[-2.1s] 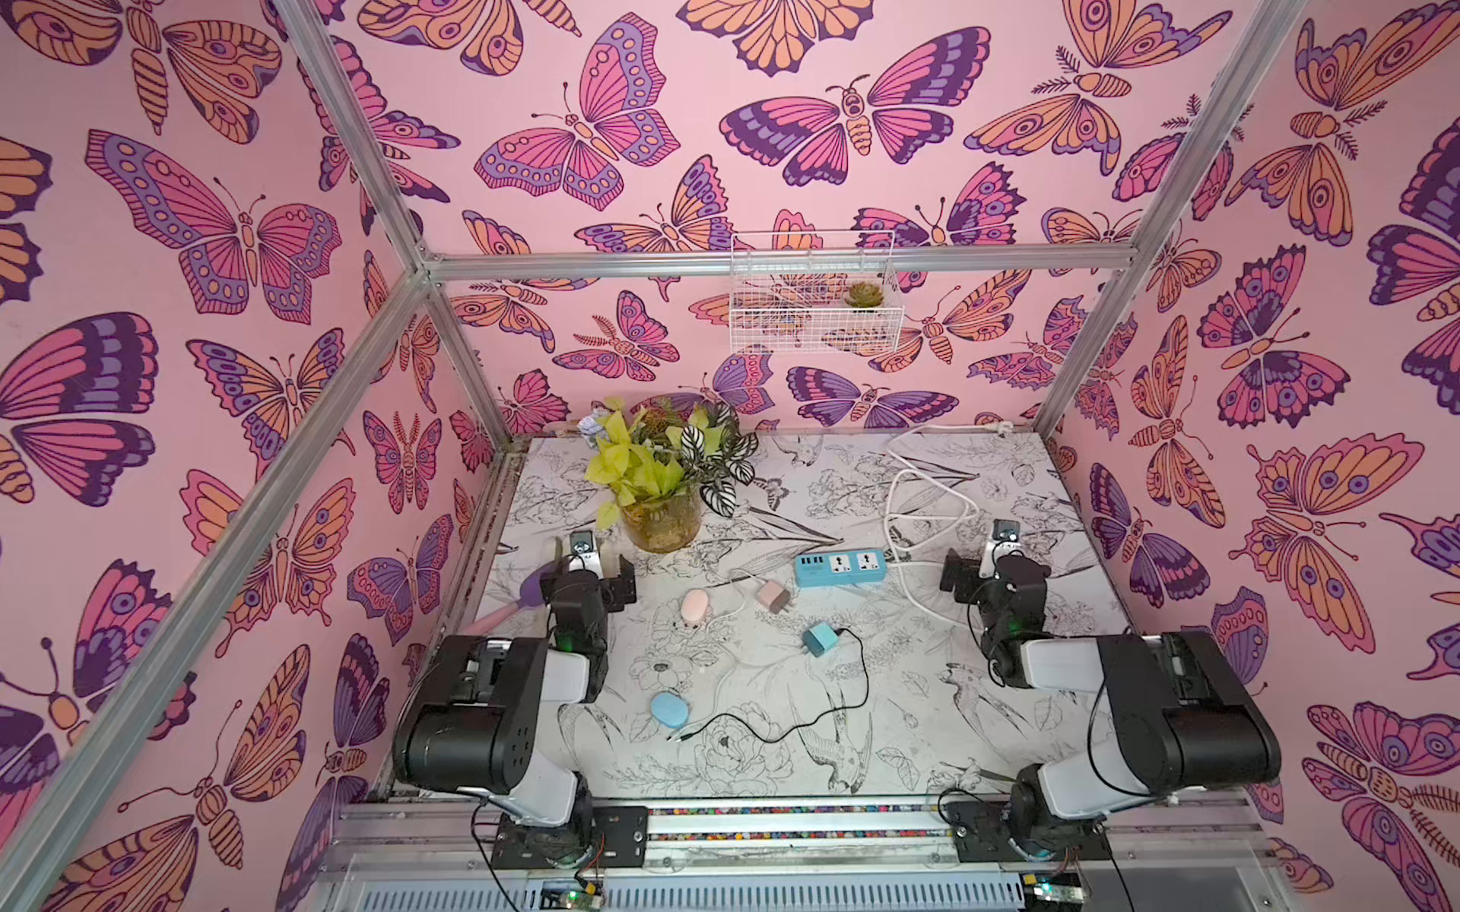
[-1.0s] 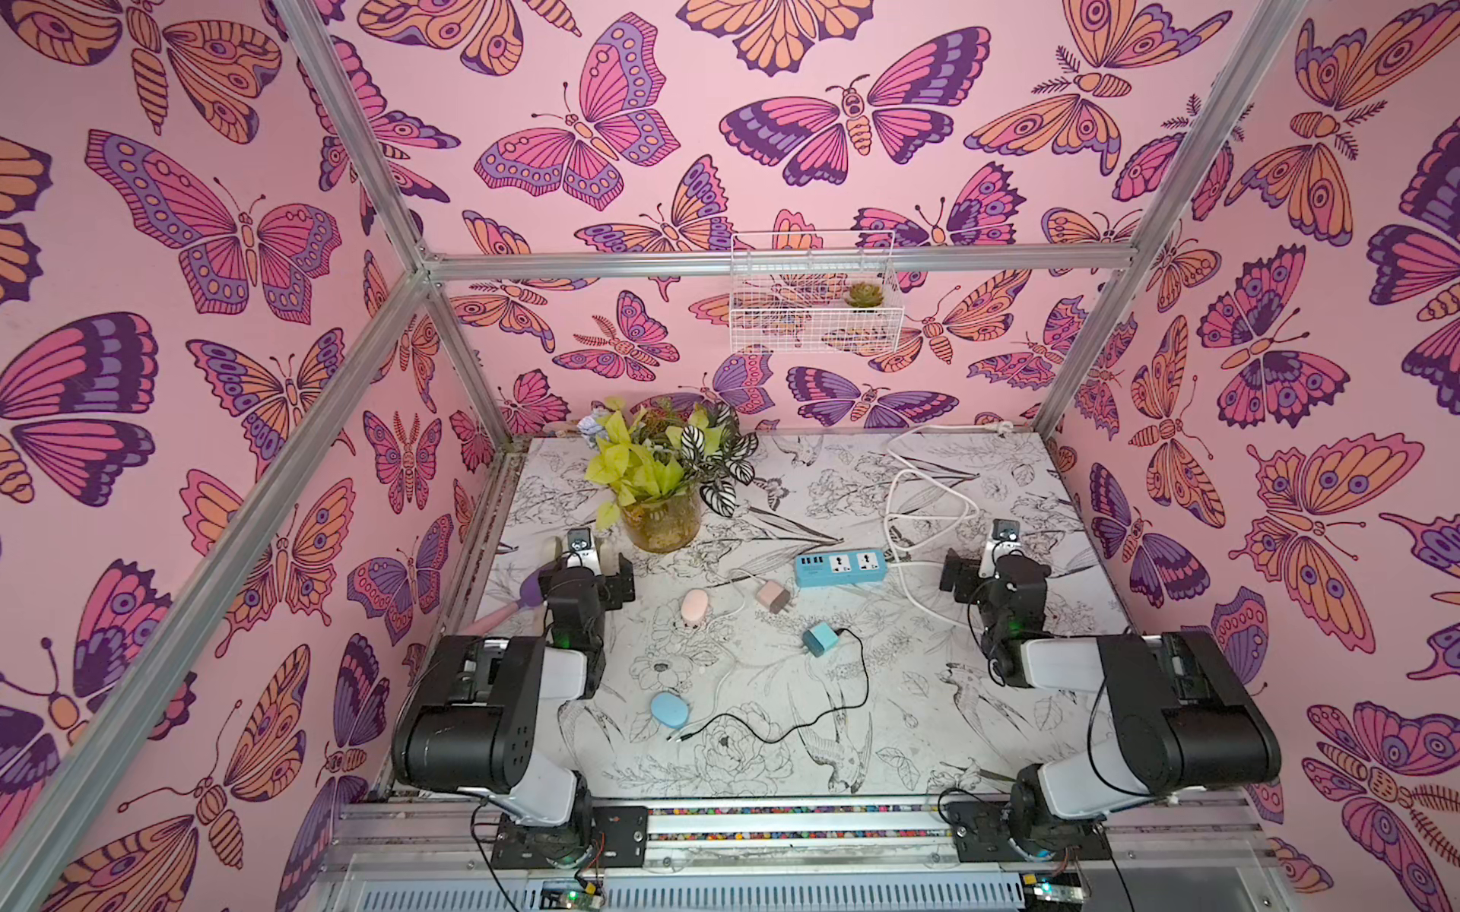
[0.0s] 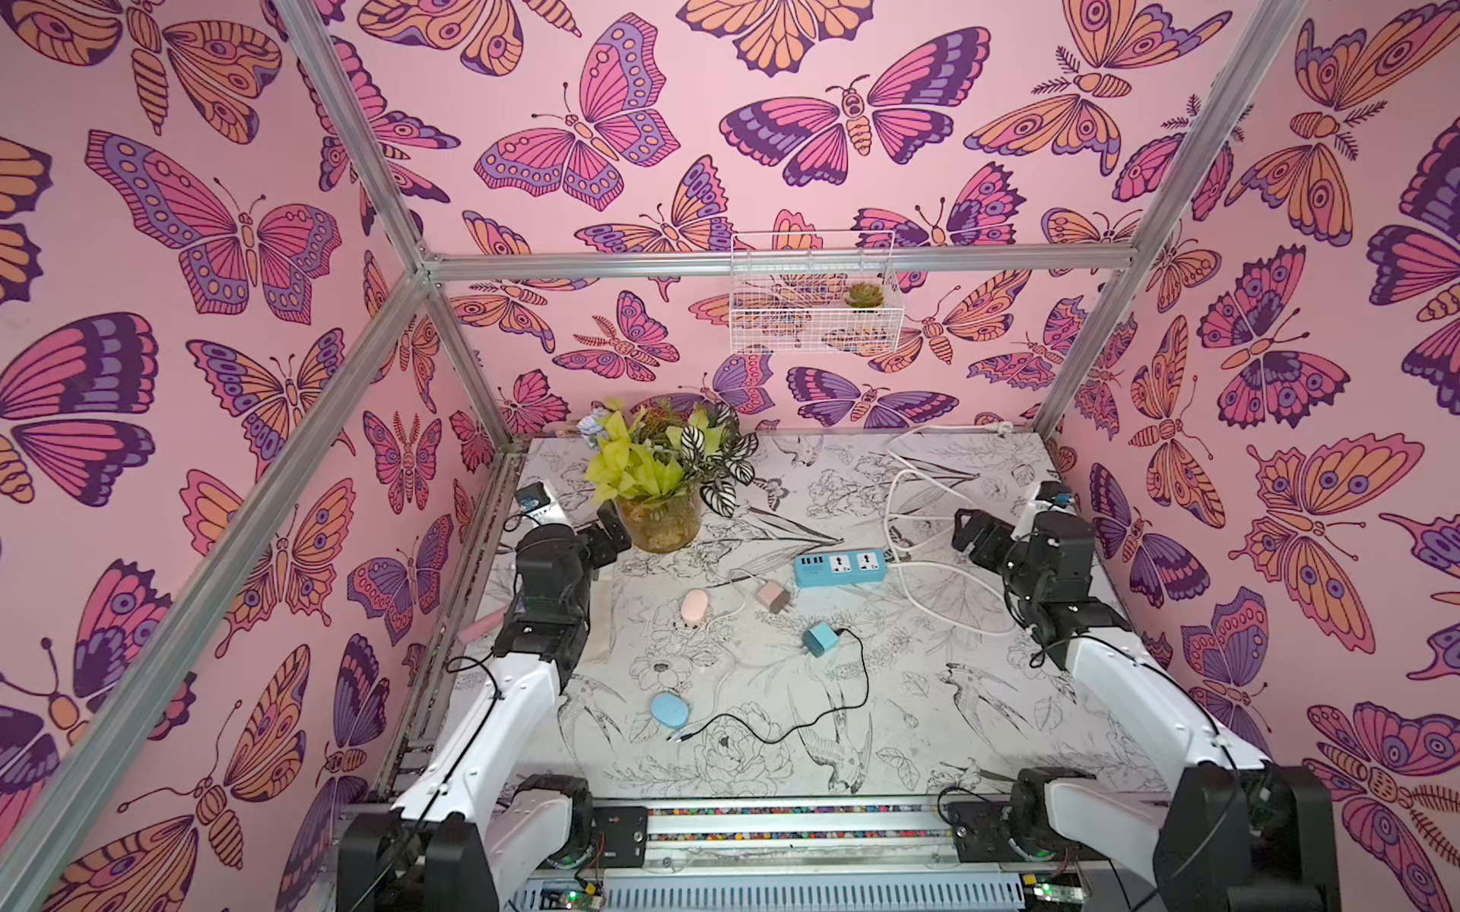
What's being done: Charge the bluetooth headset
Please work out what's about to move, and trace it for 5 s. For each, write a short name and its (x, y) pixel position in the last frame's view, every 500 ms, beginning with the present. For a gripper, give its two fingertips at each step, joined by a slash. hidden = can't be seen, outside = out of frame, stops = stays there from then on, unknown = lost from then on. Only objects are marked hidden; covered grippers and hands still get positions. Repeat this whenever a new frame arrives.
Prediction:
robot's left gripper: (555, 524)/(611, 502) (646, 566)/(681, 545) (745, 598)/(783, 581) (763, 602)/(798, 576) (759, 610)/(792, 583) (768, 613)/(792, 592) (764, 619)/(783, 606) (762, 616)/(786, 610) (766, 597)/(791, 604) (773, 599)/(795, 614) (783, 598)/(804, 617)
robot's right gripper: (960, 513)/(1008, 535) (928, 537)/(957, 566) (884, 576)/(919, 597) (900, 594)/(941, 616) (900, 599)/(941, 621) (900, 603)/(941, 625) (899, 605)/(941, 628) (897, 605)/(936, 627) (883, 595)/(911, 614) (840, 584)/(859, 596) (802, 588)/(818, 596)

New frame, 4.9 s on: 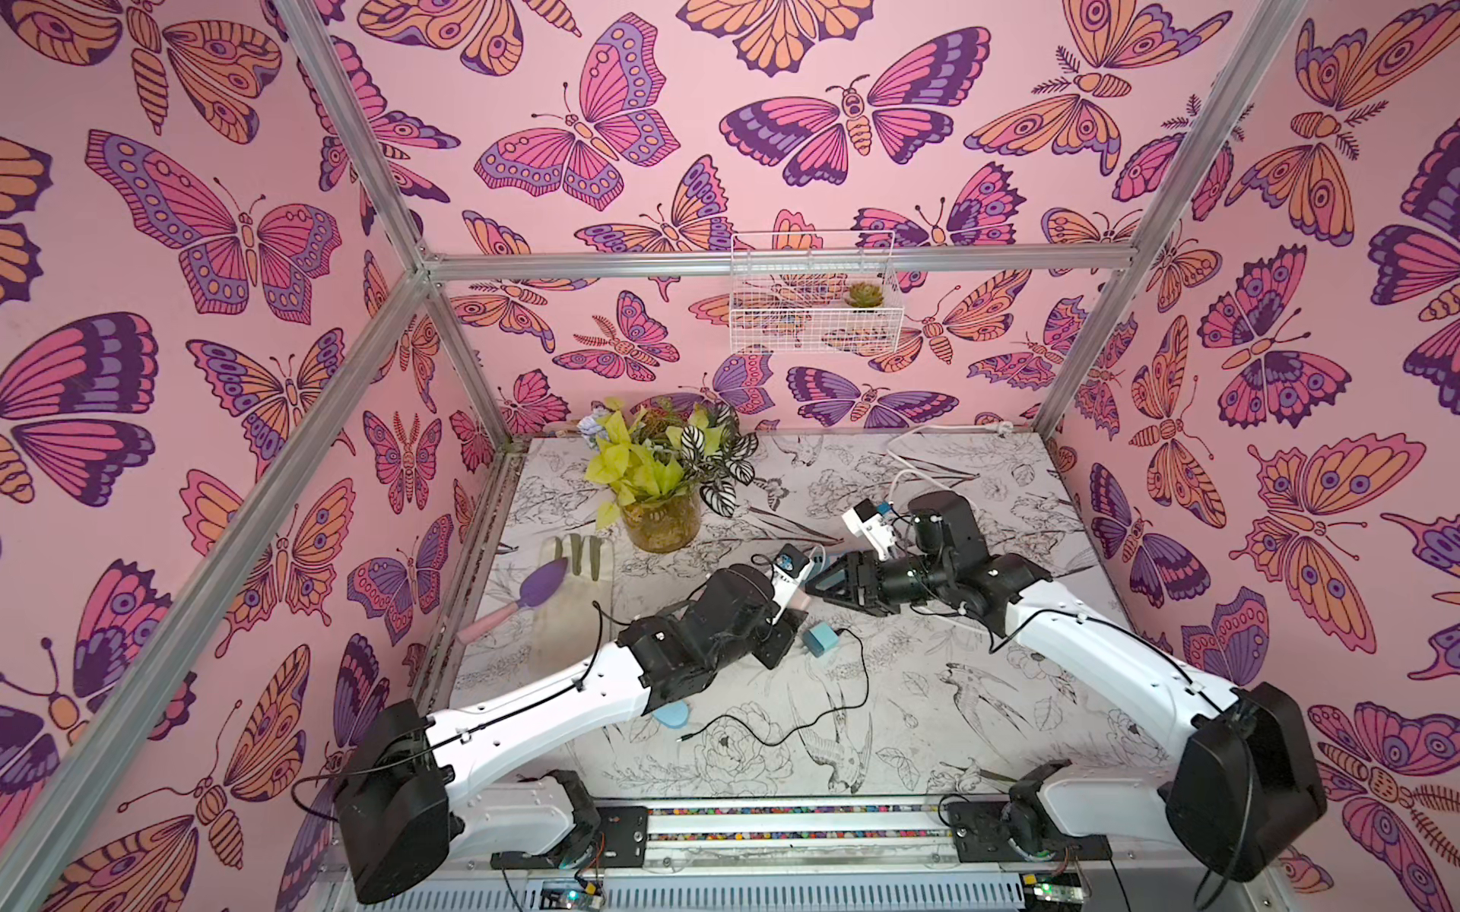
pink charger plug: hidden hidden hidden (801, 597) (805, 585) (808, 572) (810, 559) (812, 540) (816, 526) (817, 546) (824, 582)
thin white charging cable: hidden hidden hidden hidden (767, 583) (769, 579) (771, 570) (773, 561) (777, 551) (786, 540) (774, 528)
robot's left gripper: (784, 596)/(805, 615) (785, 594)/(806, 614) (787, 594)/(808, 614) (772, 595)/(805, 625) (768, 616)/(793, 635) (799, 605)/(823, 628) (805, 590)/(827, 613) (787, 606)/(810, 631) (829, 580)/(841, 593) (812, 583)/(814, 584) (727, 538)/(729, 538)
robot's right gripper: (806, 588)/(823, 597) (790, 593)/(803, 599) (789, 597)/(797, 600) (793, 586)/(801, 587) (805, 580)/(812, 582) (806, 568)/(813, 573) (806, 554)/(811, 561) (810, 535)/(813, 542) (817, 522)/(817, 530) (817, 537)/(818, 544) (826, 584)/(833, 582)

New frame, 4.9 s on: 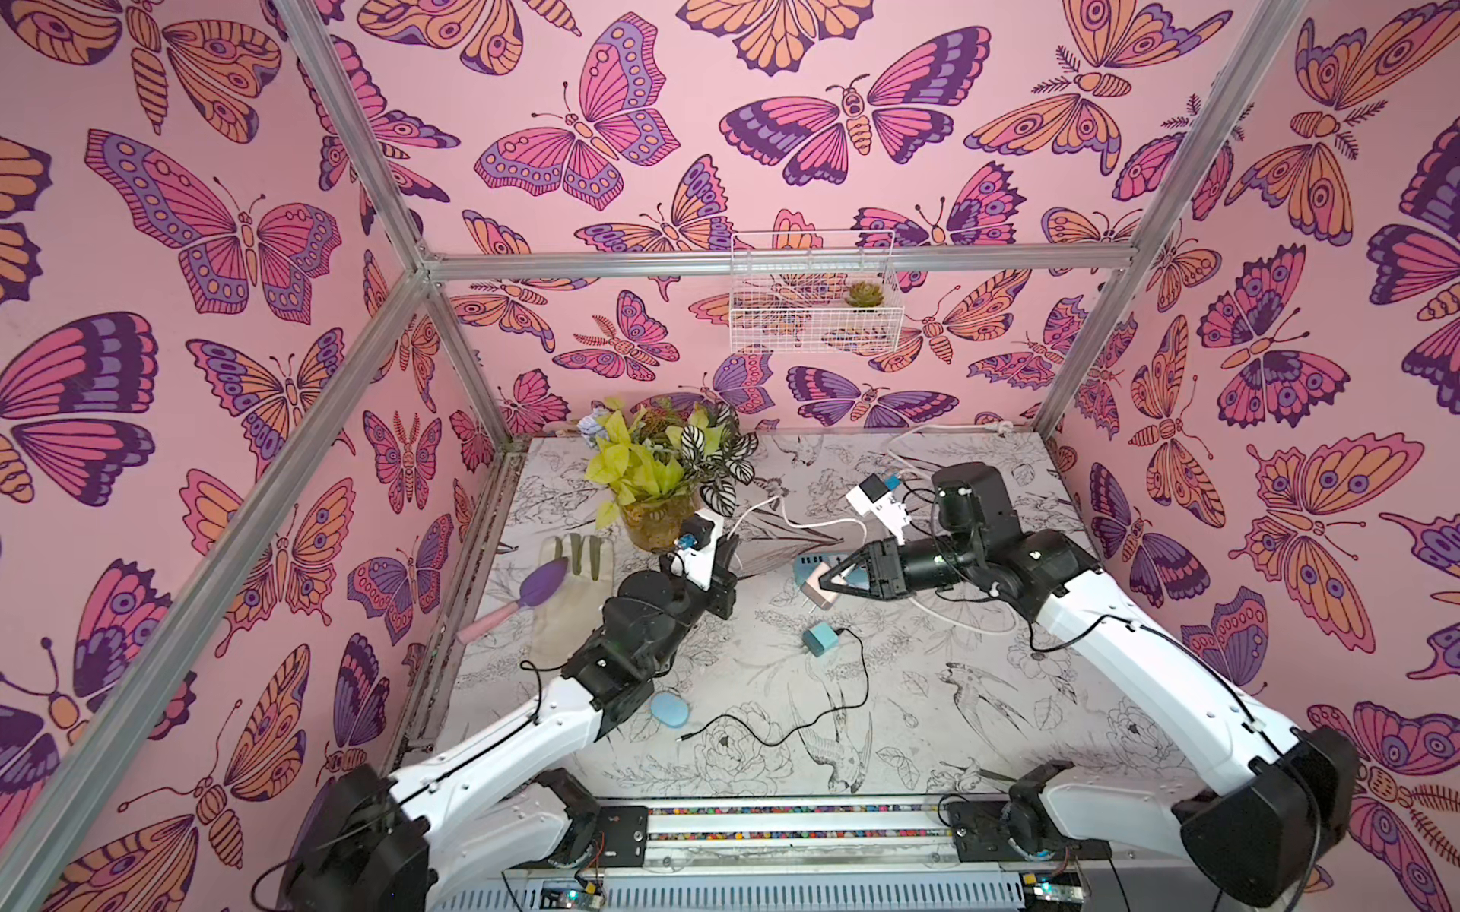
pink charger plug: (819, 586) (837, 570) (839, 558) (840, 550) (842, 548) (842, 547) (842, 549) (838, 551) (837, 555) (829, 561) (826, 565)
thin white charging cable: (771, 522) (782, 545) (786, 557) (784, 572) (779, 589) stops
robot's left gripper: (736, 537)/(738, 537) (733, 568)/(735, 569) (759, 599)/(761, 599) (752, 623)/(754, 623) (722, 648)/(723, 648) stops
robot's right gripper: (821, 582)/(826, 583) (830, 573)/(840, 564) (842, 562)/(846, 548) (836, 550)/(838, 536) (840, 559)/(842, 545) (843, 560)/(843, 547) (843, 562)/(843, 549) (839, 563)/(837, 550) (842, 570)/(841, 556) (832, 576)/(830, 563) (826, 579)/(825, 566)

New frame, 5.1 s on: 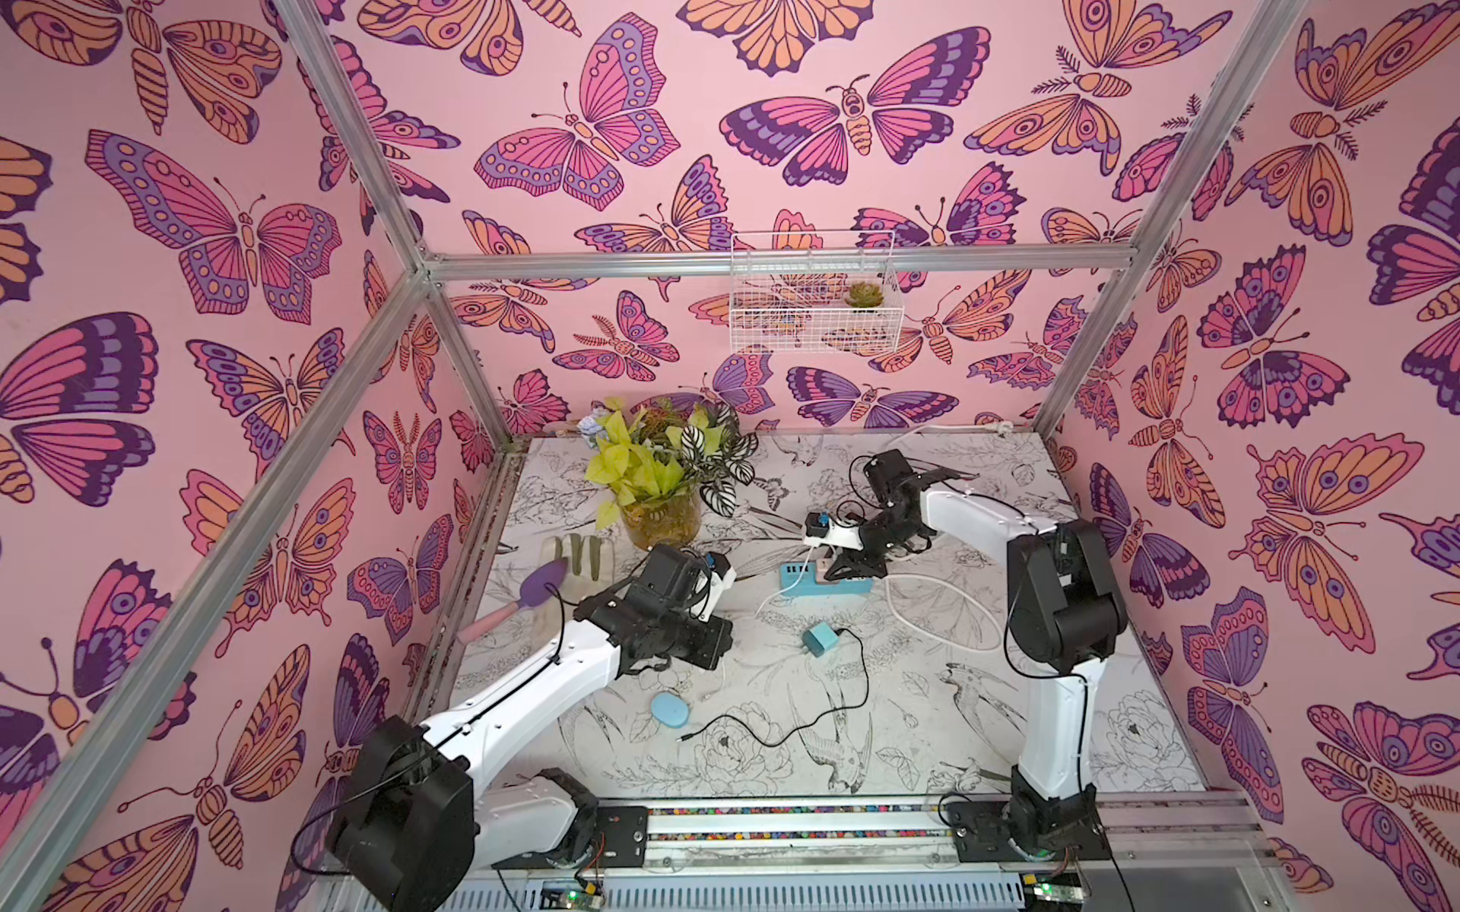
robot's left gripper: (729, 643)/(730, 644) (729, 643)/(730, 644) (729, 643)/(730, 643) (729, 643)/(730, 643) (730, 644)/(731, 645) (731, 646)/(733, 646) (758, 614)/(760, 615) (786, 601)/(788, 601) (791, 597)/(792, 597) (794, 593)/(795, 593) (743, 580)/(777, 585)
robot's right gripper: (826, 579)/(824, 566) (826, 580)/(825, 567) (826, 581)/(824, 568) (826, 580)/(824, 567) (819, 583)/(819, 561) (838, 557)/(845, 532) (861, 524)/(873, 519) (796, 667)/(807, 659) (779, 650)/(790, 641) (780, 637)/(781, 636) (783, 628)/(784, 627)

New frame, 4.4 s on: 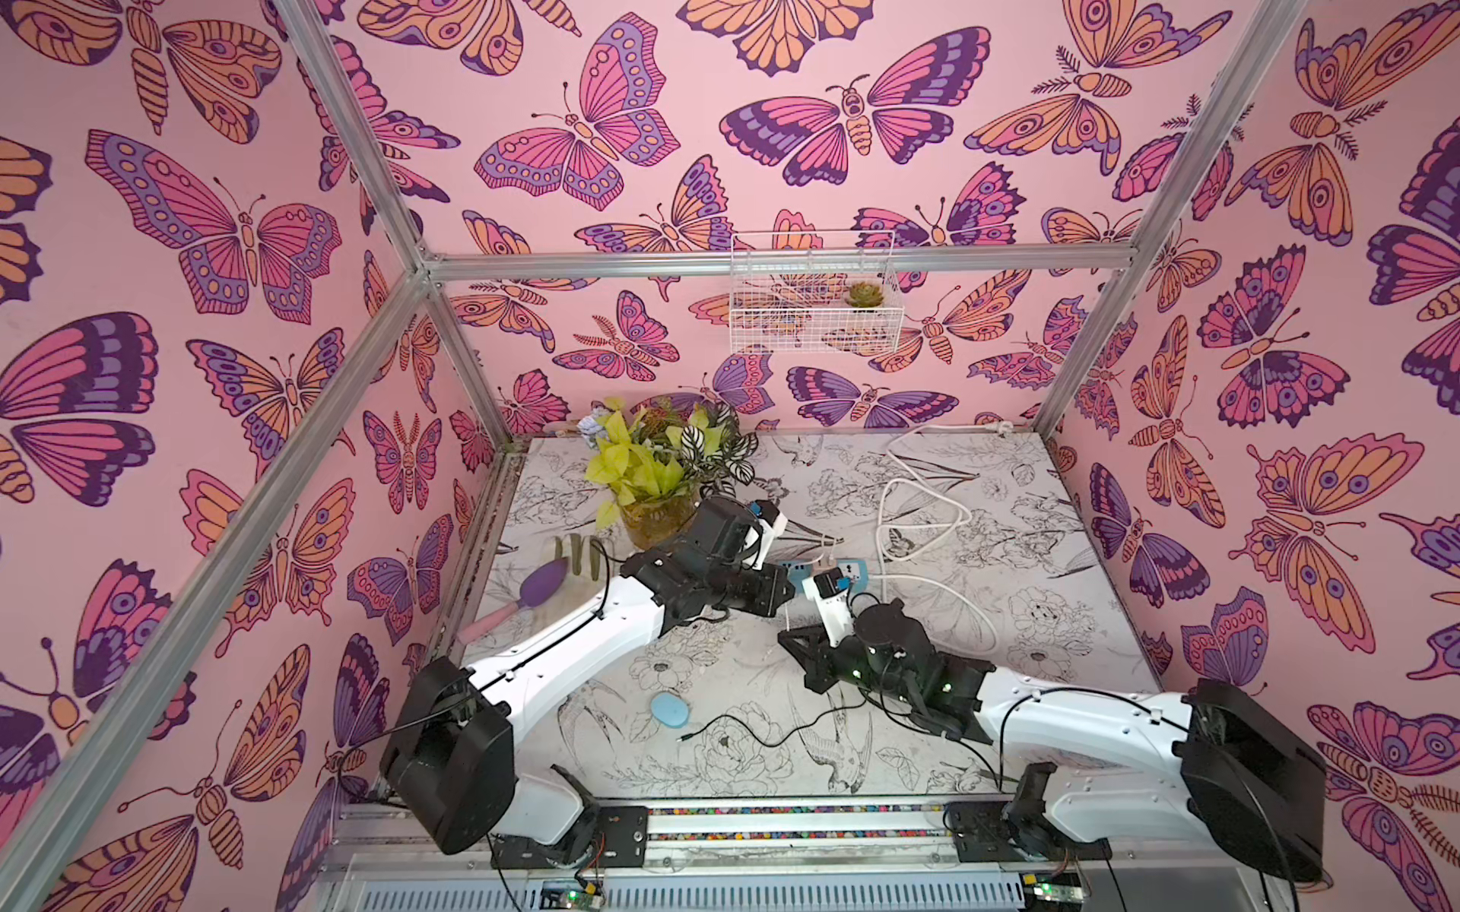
robot's left gripper: (794, 593)/(795, 594) (759, 585)/(789, 590) (711, 608)/(746, 605) (761, 599)/(766, 592) (768, 589)/(767, 583) (773, 607)/(771, 604) (771, 609)/(771, 608) (770, 607)/(770, 607) (765, 604)/(765, 604) (766, 643)/(767, 643) (770, 644)/(772, 645)
robot's right gripper: (779, 637)/(781, 636) (782, 632)/(783, 631) (781, 610)/(782, 609) (780, 604)/(781, 602) (793, 599)/(794, 598) (798, 593)/(798, 591) (805, 588)/(806, 587) (804, 595)/(805, 593) (824, 620)/(834, 609) (809, 620)/(816, 606) (782, 634)/(786, 622)

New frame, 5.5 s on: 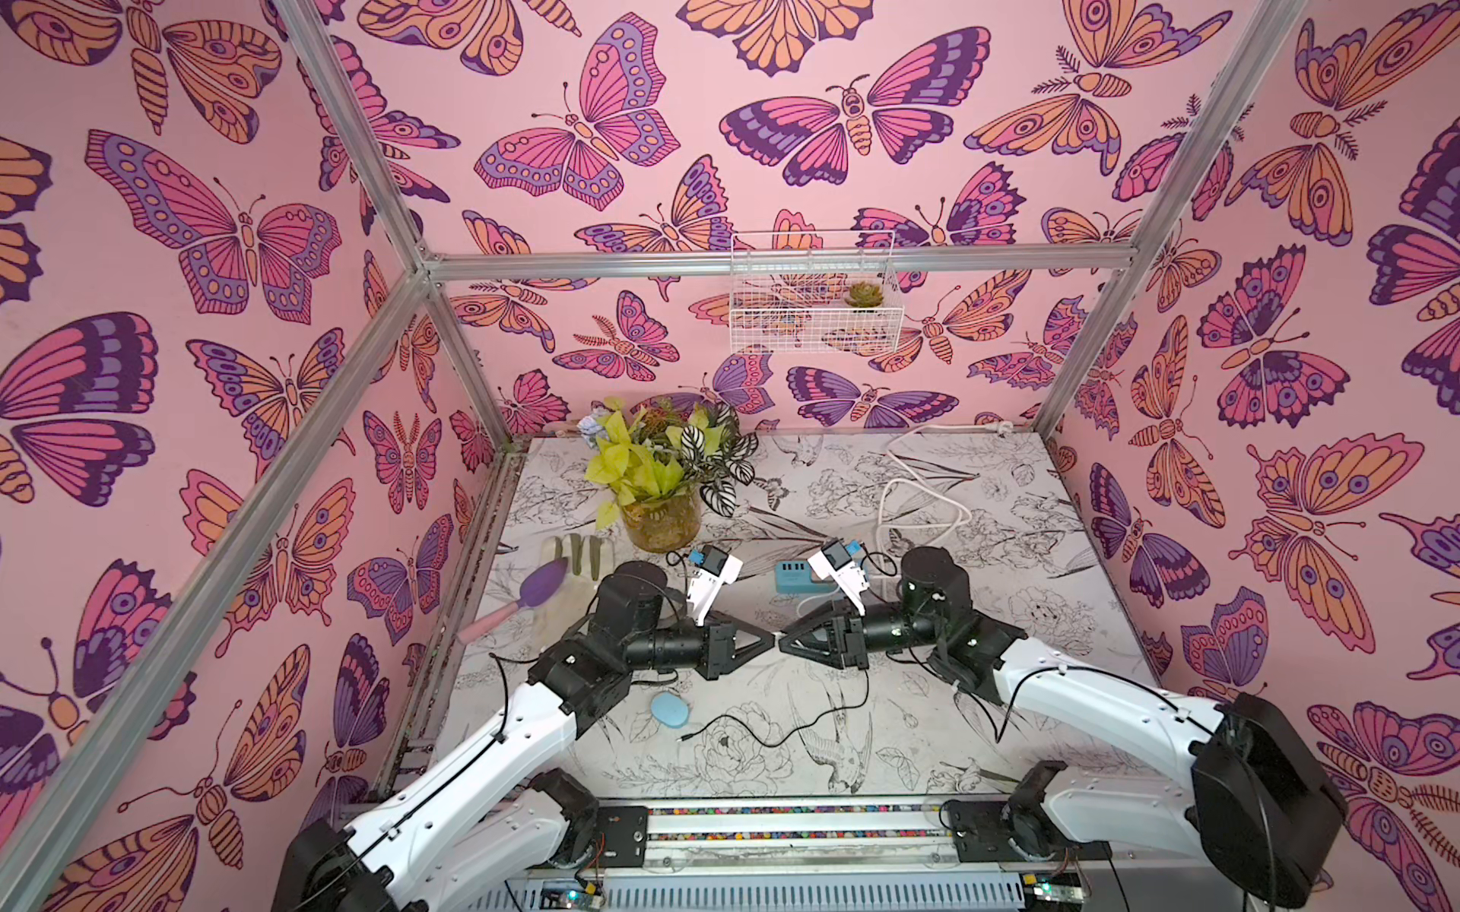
robot's left gripper: (772, 639)/(773, 640) (771, 637)/(776, 640) (726, 615)/(758, 622) (661, 635)/(707, 609) (657, 645)/(691, 604) (668, 641)/(697, 592) (682, 626)/(705, 580) (683, 631)/(704, 590) stops

